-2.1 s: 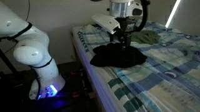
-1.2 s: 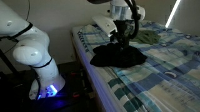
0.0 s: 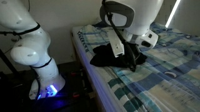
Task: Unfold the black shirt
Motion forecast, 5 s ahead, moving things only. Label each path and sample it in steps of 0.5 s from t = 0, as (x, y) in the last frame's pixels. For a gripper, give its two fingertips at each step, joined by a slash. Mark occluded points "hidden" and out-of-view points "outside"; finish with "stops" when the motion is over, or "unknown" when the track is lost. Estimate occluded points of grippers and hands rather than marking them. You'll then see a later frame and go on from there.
black shirt: (117, 56) (118, 57) (118, 57) (118, 56) (118, 55) (117, 53) (116, 51) (114, 52) stops
gripper: (128, 64)/(123, 53) (129, 67)/(123, 56) (127, 64)/(125, 60) (127, 57)/(126, 56) (126, 48)/(125, 47) (117, 36)/(117, 35) (106, 31)/(105, 30) (97, 29)/(96, 29) stops

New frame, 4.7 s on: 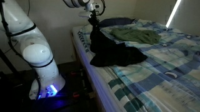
gripper: (96, 29)/(95, 29) (96, 29)/(95, 29) (93, 30)/(92, 30) (91, 31)/(90, 32) (92, 32)/(90, 32) (94, 29)/(88, 29) (99, 23)/(91, 22) (101, 25)/(93, 24) (99, 33)/(93, 29) (98, 41)/(93, 36) (98, 43)/(93, 37)

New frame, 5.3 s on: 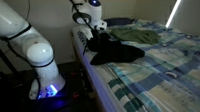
black shirt: (112, 50) (111, 48) (111, 47) (110, 47) (110, 47) (110, 46) (110, 46) (110, 45) (111, 45) stops
gripper: (97, 42)/(93, 38) (95, 36)/(94, 35) (94, 30)/(94, 30) (94, 28)/(93, 28) (95, 29)/(94, 29) (95, 28)/(95, 28) (96, 25)/(95, 25) (94, 21)/(93, 21) (93, 24)/(92, 24) (95, 26)/(94, 26) (97, 23)/(96, 23)

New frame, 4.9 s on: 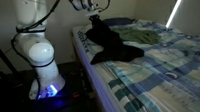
gripper: (96, 24)/(96, 24) (98, 23)/(98, 23) (102, 24)/(98, 24) (104, 27)/(97, 26) (104, 32)/(96, 31) (107, 36)/(98, 36) (109, 41)/(100, 42) (112, 44)/(103, 46) (114, 45)/(110, 46) (114, 43)/(114, 43) (119, 36)/(119, 36)

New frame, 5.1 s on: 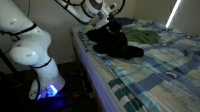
black shirt: (114, 43) (117, 43) (120, 42) (121, 42) (122, 42) (122, 43) (122, 43) (121, 43) stops
gripper: (121, 34)/(121, 34) (130, 31)/(130, 31) (137, 30)/(137, 30) (142, 30)/(141, 30) (144, 29)/(143, 29) (143, 28)/(142, 28) (142, 30)/(141, 30) (140, 35)/(139, 35) (144, 37)/(143, 37) (148, 39)/(147, 39) (155, 35)/(147, 37)

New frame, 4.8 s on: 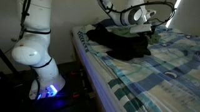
gripper: (151, 38)/(146, 38) (162, 30)/(149, 33) (154, 32)/(142, 34) (137, 37)/(129, 38) (130, 39)/(124, 38) (129, 40)/(124, 40) (123, 40)/(121, 41) (116, 42)/(115, 43) (118, 48)/(117, 46) (119, 53)/(119, 49) (121, 52)/(121, 51)

